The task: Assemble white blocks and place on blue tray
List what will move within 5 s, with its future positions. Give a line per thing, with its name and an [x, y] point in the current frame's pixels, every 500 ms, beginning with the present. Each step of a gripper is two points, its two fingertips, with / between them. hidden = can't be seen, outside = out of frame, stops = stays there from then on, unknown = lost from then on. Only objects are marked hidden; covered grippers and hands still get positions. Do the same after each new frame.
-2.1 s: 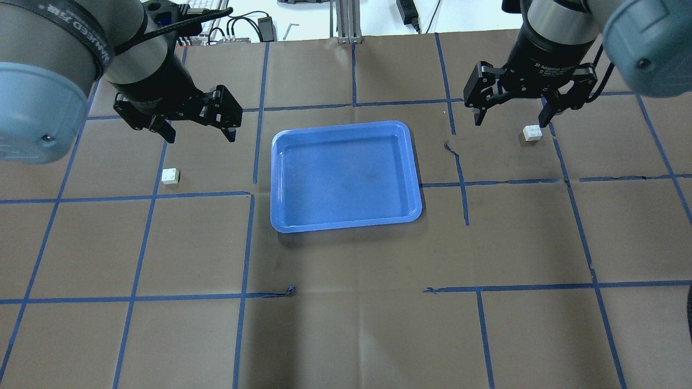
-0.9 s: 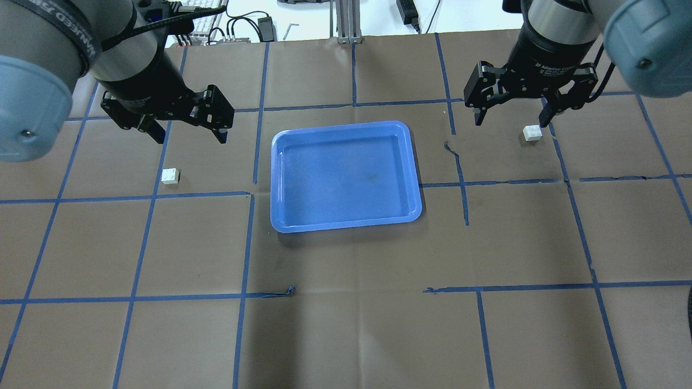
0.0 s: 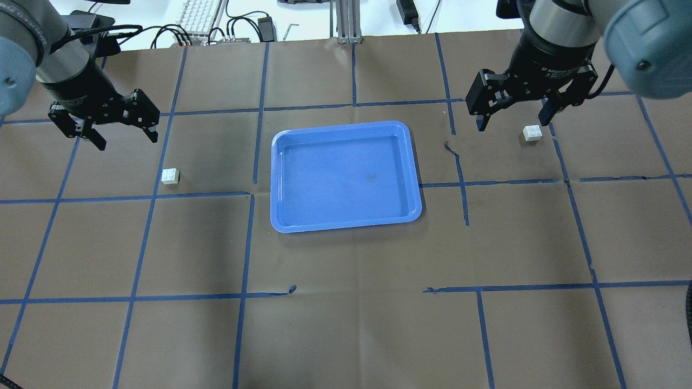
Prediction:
white block: [170, 176] [170, 176] [170, 176] [169, 176] [168, 175] [173, 172] [202, 162] [241, 162] [298, 175] hidden hidden
robot's left gripper: [109, 145]/[157, 138] [115, 141]/[156, 135] [133, 153]/[170, 148] [148, 168]/[183, 163] [152, 175]/[185, 170] [164, 171]/[178, 170] [203, 155]/[216, 158] [264, 154]/[272, 164] [306, 169]/[310, 182] [324, 179]/[326, 192] [336, 173]/[339, 190]
robot's right gripper: [482, 126]/[539, 122] [500, 133]/[545, 110] [554, 135]/[568, 97] [575, 120]/[566, 79] [567, 112]/[556, 76] [557, 132]/[547, 99] [548, 152]/[538, 122] [545, 154]/[535, 125] [537, 146]/[531, 122] [535, 142]/[531, 124] [536, 136]/[533, 124]

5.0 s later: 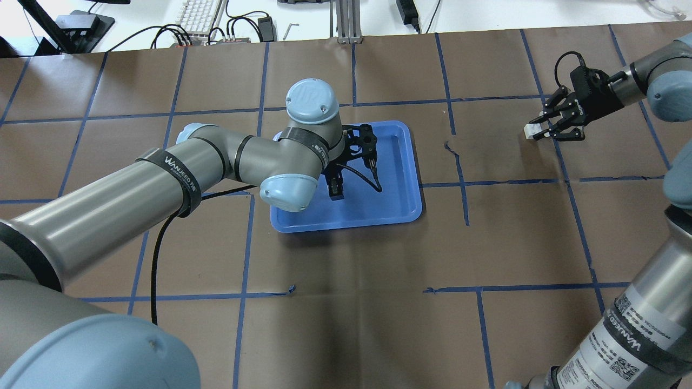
white block: [532, 131] [535, 117] [507, 111] [448, 122] [394, 133] [367, 156] [359, 167] [354, 175] [350, 183] stops
robot's left gripper: [336, 174]/[338, 190] [330, 159]/[336, 193] [279, 153]/[293, 190] [205, 162]/[231, 197] [173, 156]/[215, 178] [161, 149]/[214, 156] [159, 149]/[214, 151] stops
robot's right gripper: [535, 136]/[533, 124] [537, 124]/[534, 112] [510, 117]/[507, 104] [451, 129]/[448, 116] [394, 139]/[393, 126] [364, 164]/[365, 150] [358, 174]/[359, 161] [352, 184]/[353, 172] [349, 189]/[350, 177] stops

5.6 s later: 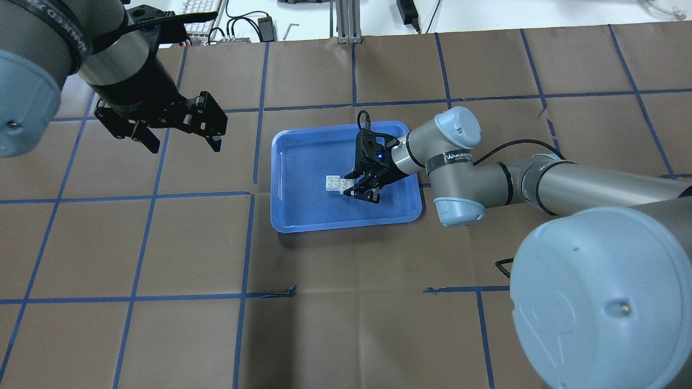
robot's right gripper: [347, 192]/[348, 180] [346, 190]/[347, 178] [346, 190]/[347, 177] [346, 190]/[348, 177] [346, 190]/[348, 177] [346, 191]/[348, 174] [347, 193]/[349, 172] [350, 190]/[356, 158] [366, 177]/[377, 145] [394, 159]/[411, 129] [428, 140]/[459, 115]

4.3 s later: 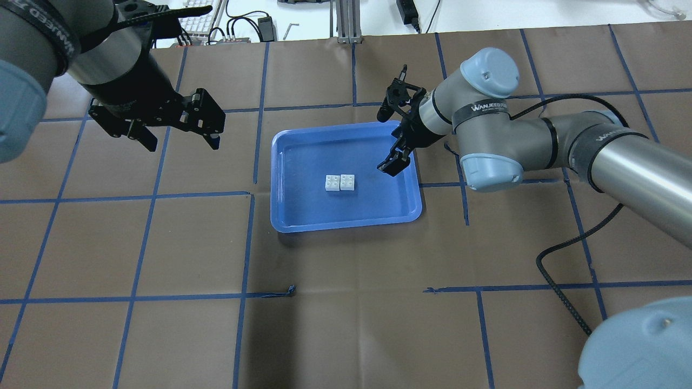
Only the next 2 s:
robot's right gripper: [381, 168]/[395, 137] [412, 147]/[435, 119] [454, 137]/[495, 119] [494, 124]/[552, 119] [491, 120]/[553, 118]

